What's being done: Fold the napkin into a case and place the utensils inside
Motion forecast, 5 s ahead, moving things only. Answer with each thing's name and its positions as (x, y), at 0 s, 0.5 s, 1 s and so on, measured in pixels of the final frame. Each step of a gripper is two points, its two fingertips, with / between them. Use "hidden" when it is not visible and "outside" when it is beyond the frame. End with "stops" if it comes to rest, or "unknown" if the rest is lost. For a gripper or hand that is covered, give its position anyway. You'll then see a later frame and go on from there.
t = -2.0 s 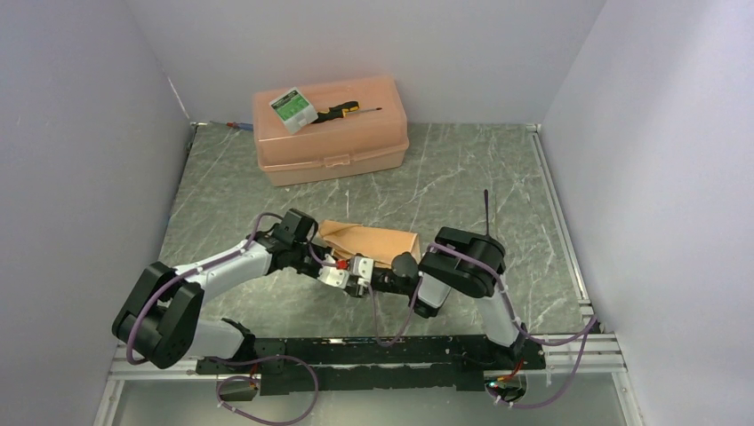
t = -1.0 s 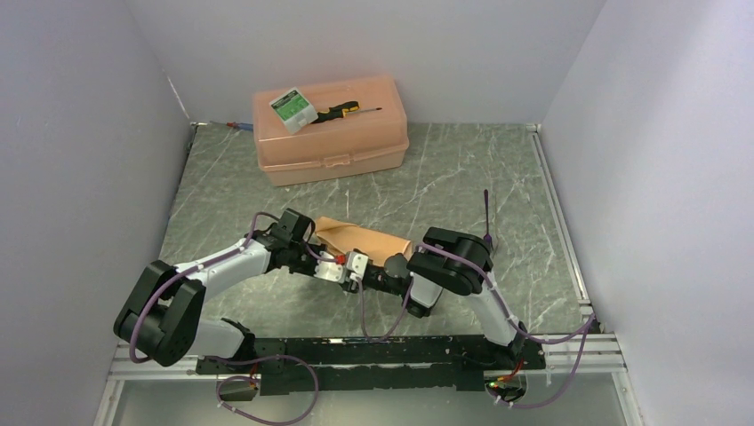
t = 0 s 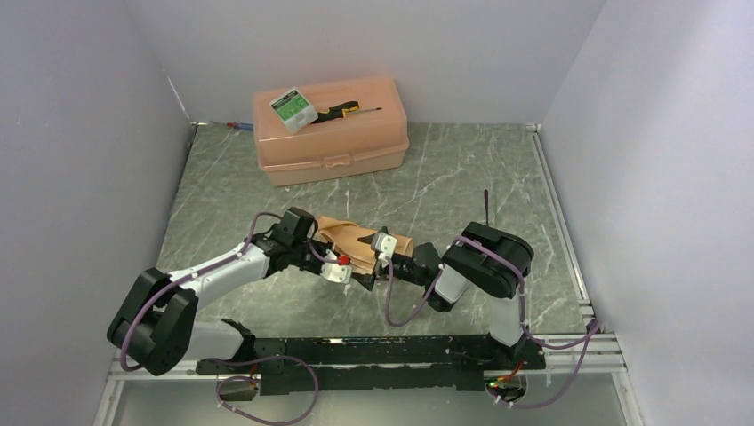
robot's left gripper: (333, 258)/(333, 258) (328, 240)/(320, 270) (310, 226)/(313, 259) (305, 210)/(323, 233) (306, 227)/(322, 237) (315, 226)/(322, 230) (320, 237)/(320, 237) (314, 248)/(314, 248) (316, 238)/(318, 241) (300, 237)/(307, 249) (305, 251)/(308, 261)
robot's right gripper: (345, 271)/(356, 240) (340, 268)/(351, 240) (357, 239)/(363, 229) (357, 202)/(357, 202) (353, 223)/(353, 223) (355, 242)/(355, 242) (350, 250)/(350, 250) (331, 274)/(331, 274) (322, 285)/(323, 282) (323, 270)/(323, 270) (323, 268)/(323, 268)

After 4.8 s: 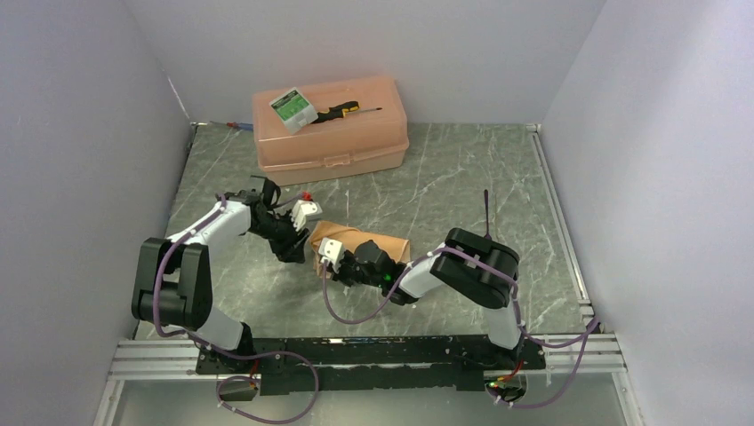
robot's left gripper: (300, 250)/(305, 261) (311, 252)/(314, 264) (311, 249)/(314, 261) (311, 249)/(314, 261) (313, 253)/(316, 265) (313, 254)/(316, 266) (313, 254)/(316, 266) (313, 256)/(316, 268) (308, 257)/(310, 271) (312, 275)/(309, 289) (319, 273)/(313, 287)
robot's right gripper: (323, 268)/(323, 267) (323, 264)/(323, 264) (324, 262)/(324, 262) (321, 260)/(321, 260) (328, 261)/(328, 260) (325, 282)/(326, 279) (323, 274)/(324, 273) (322, 272)/(323, 272) (324, 274)/(324, 273) (331, 277)/(333, 272) (338, 236)/(338, 235)

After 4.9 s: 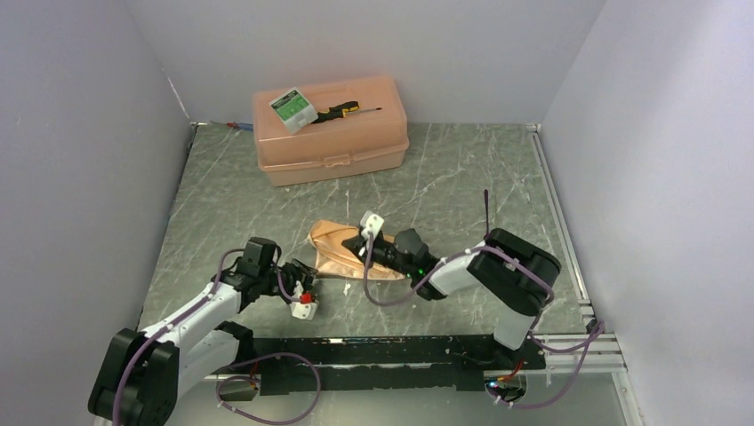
robot's left gripper: (318, 272)/(313, 286) (324, 268)/(318, 280) (327, 263)/(320, 273) (327, 251)/(321, 261) (326, 250)/(323, 254) (330, 247)/(329, 248) (332, 253)/(331, 253) (329, 267)/(328, 267) (329, 267)/(329, 267) (329, 265)/(329, 265) (328, 261)/(325, 267)
robot's right gripper: (340, 244)/(341, 243) (333, 254)/(333, 254) (333, 254)/(333, 254) (336, 253)/(336, 253) (336, 253)/(336, 253) (336, 252)/(336, 252) (342, 247)/(347, 238) (351, 264)/(359, 244) (336, 278)/(341, 256) (332, 273)/(334, 263) (334, 267)/(334, 266)

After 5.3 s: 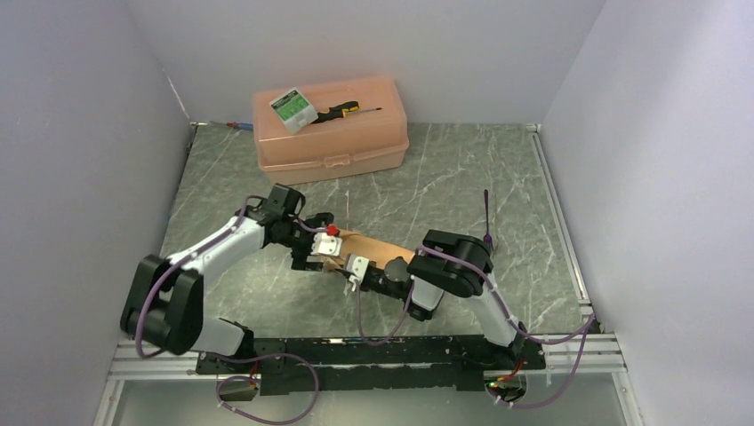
robot's left gripper: (331, 236)/(323, 267) (330, 251)/(318, 280) (339, 237)/(328, 262) (338, 250)/(332, 264) (335, 252)/(335, 252) (335, 251)/(334, 257) (326, 220)/(328, 248) (332, 225)/(338, 247) (339, 223)/(343, 242) (345, 223)/(349, 238) (337, 241)/(338, 245)

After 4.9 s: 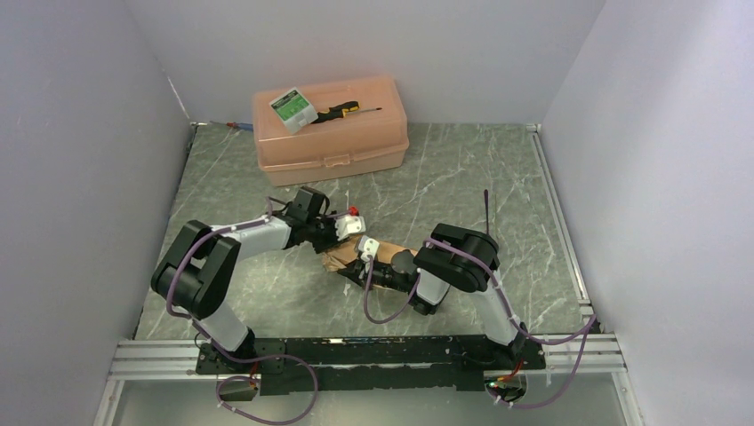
robot's left gripper: (339, 238)/(340, 245) (335, 242)/(335, 242) (336, 245)/(336, 245) (336, 246)/(336, 246) (337, 244)/(337, 244) (338, 241)/(338, 241) (336, 246)/(336, 246) (336, 252)/(336, 252) (335, 255)/(335, 255) (336, 245)/(336, 245) (334, 238)/(336, 248)
robot's right gripper: (337, 271)/(337, 270) (337, 272)/(337, 272) (342, 265)/(342, 265) (346, 258)/(347, 258) (350, 260)/(350, 259) (344, 258)/(344, 258) (343, 256)/(344, 256) (343, 259)/(343, 259) (340, 260)/(343, 260) (343, 261)/(344, 261) (347, 256)/(347, 256)

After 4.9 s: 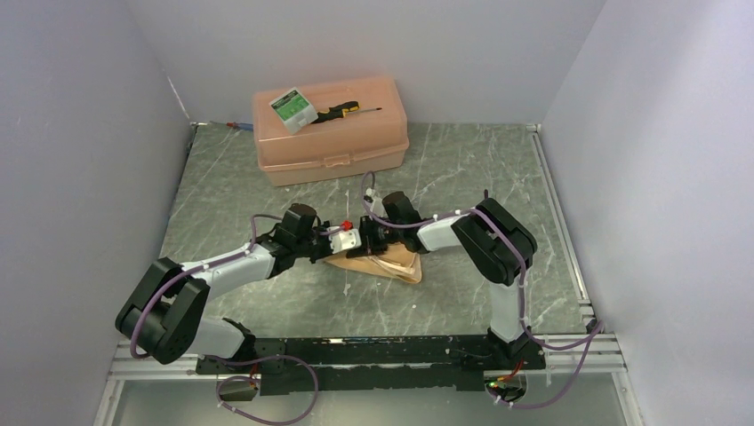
robot's left gripper: (335, 242)/(336, 244) (335, 233)/(338, 247) (337, 223)/(342, 253) (336, 240)/(337, 245) (334, 242)/(334, 244) (335, 236)/(335, 236) (333, 243)/(333, 243) (334, 243)/(334, 243) (332, 249)/(332, 249) (332, 245)/(333, 246) (329, 228)/(333, 259)

